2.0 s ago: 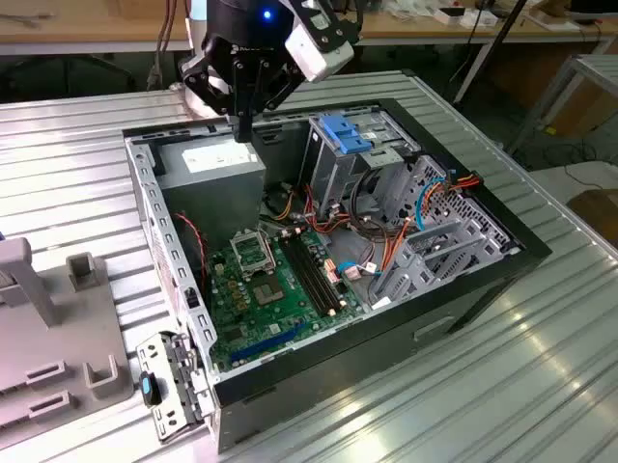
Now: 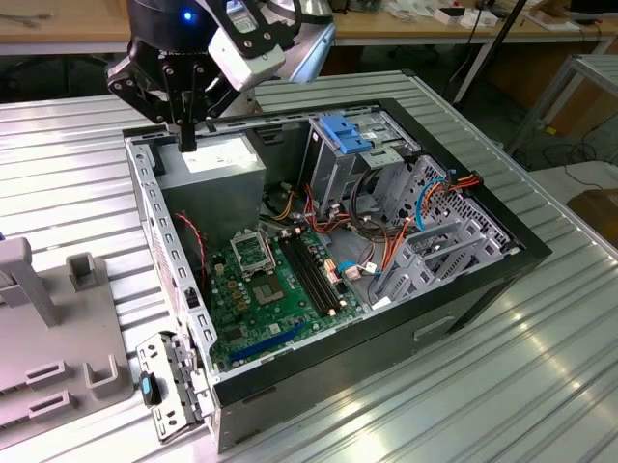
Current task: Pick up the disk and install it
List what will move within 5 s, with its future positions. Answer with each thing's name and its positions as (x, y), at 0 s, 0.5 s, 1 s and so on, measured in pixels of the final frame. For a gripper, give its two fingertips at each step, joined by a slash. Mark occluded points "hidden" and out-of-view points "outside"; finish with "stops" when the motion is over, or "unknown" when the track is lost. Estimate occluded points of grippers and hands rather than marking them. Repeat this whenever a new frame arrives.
gripper: (194, 148)/(193, 148) (183, 150)/(182, 150) (165, 153)/(165, 154) (147, 157)/(146, 157) (118, 158)/(118, 158) (89, 153)/(89, 153) (48, 156)/(47, 156) (6, 163)/(5, 163) outside outside outside

